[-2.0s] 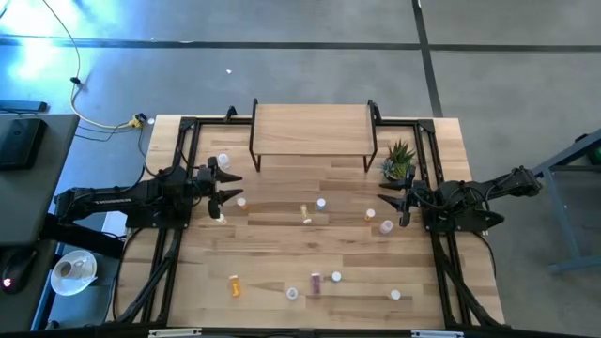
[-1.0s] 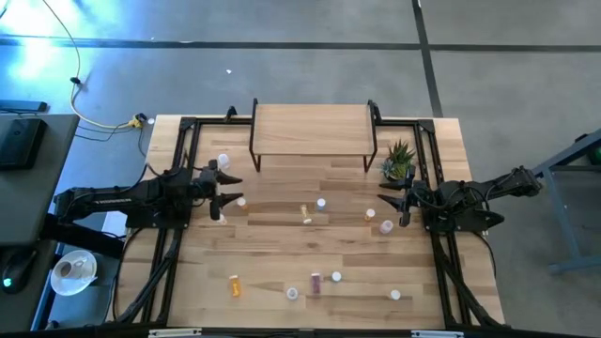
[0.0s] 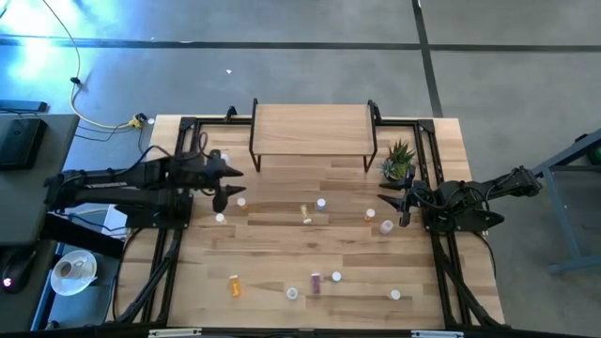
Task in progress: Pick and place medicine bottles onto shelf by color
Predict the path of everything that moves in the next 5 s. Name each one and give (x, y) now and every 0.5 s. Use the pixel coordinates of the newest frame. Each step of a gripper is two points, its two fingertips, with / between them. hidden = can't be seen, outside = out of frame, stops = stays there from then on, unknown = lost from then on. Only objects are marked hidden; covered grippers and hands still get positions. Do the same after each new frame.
orange bottle with white cap: (242, 205) hidden hidden hidden hidden hidden hidden hidden (271, 140) hidden hidden
robot's left gripper: (244, 176)/(246, 189) (241, 190)/(243, 203) (239, 195)/(241, 209) (239, 195)/(242, 207) (241, 196)/(244, 209) (241, 199)/(243, 205) (245, 202)/(246, 209) (266, 173)/(267, 180) (264, 107)/(268, 113) stops

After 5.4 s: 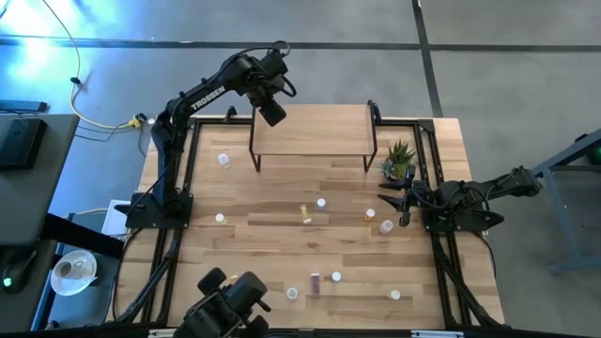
robot's left gripper: (264, 107)/(268, 112) (265, 107)/(269, 112) (264, 106)/(270, 113) (265, 97)/(270, 104) (270, 106)/(275, 115) (278, 135)/(280, 145) (275, 161)/(277, 171) (279, 182)/(280, 191) (277, 201)/(277, 211) (274, 210)/(274, 220) (272, 216)/(273, 225)

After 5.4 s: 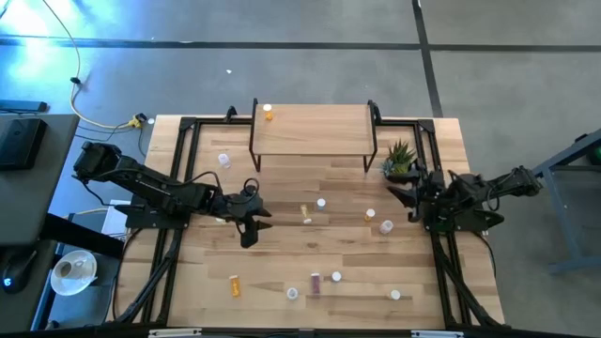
blue bottle with white cap: (321, 205) (321, 205) (321, 205) (321, 205) (321, 205) (321, 205) (320, 206) (320, 200) (331, 167) (352, 115) (359, 108)
robot's right gripper: (387, 186)/(387, 176) (376, 185)/(378, 170) (349, 201)/(352, 186) (332, 205)/(334, 192) (322, 207)/(325, 194) (318, 209)/(321, 196) (318, 208)/(319, 201) (317, 203)/(318, 197) (329, 166)/(331, 159) (349, 115)/(353, 109) (354, 108)/(359, 104)

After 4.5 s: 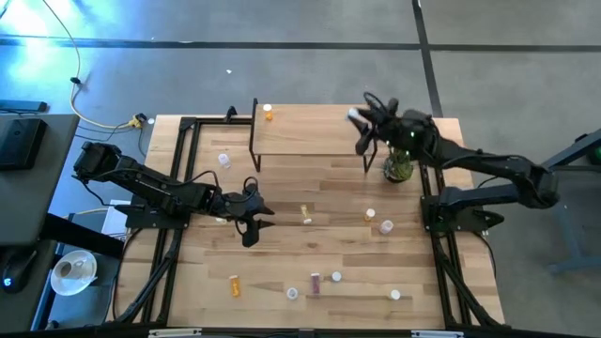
robot's left gripper: (274, 215)/(275, 224) (274, 214)/(275, 224) (275, 214)/(275, 223) (275, 213)/(275, 223) (275, 213)/(275, 223) (274, 214)/(275, 223) (274, 209)/(275, 221) (253, 214)/(254, 226) (231, 224)/(233, 237) (213, 218)/(218, 230) (210, 216)/(217, 226)
robot's right gripper: (349, 115)/(353, 109) (354, 108)/(359, 104) (351, 115)/(356, 111) (352, 116)/(357, 113) (351, 116)/(358, 111) (355, 111)/(362, 106) (363, 111)/(370, 105) (362, 125)/(368, 118) stops

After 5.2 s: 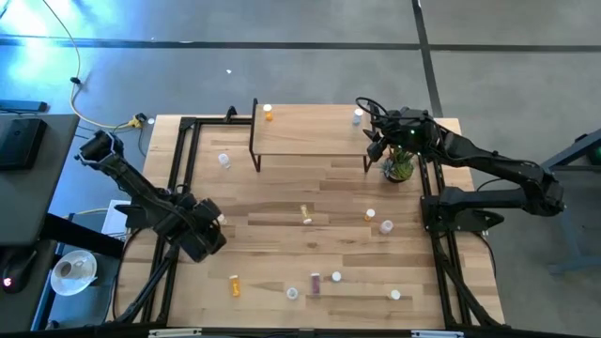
pale yellow bottle with white cap: (222, 220) hidden hidden hidden hidden hidden (260, 172) hidden hidden hidden hidden
robot's left gripper: (213, 217)/(220, 226) (215, 212)/(225, 220) (216, 213)/(226, 221) (217, 214)/(225, 221) (218, 216)/(223, 221) (232, 212)/(235, 218) (253, 174)/(256, 180) (260, 112)/(264, 118) (278, 97)/(282, 103) (286, 108)/(290, 113) (287, 112)/(291, 117)

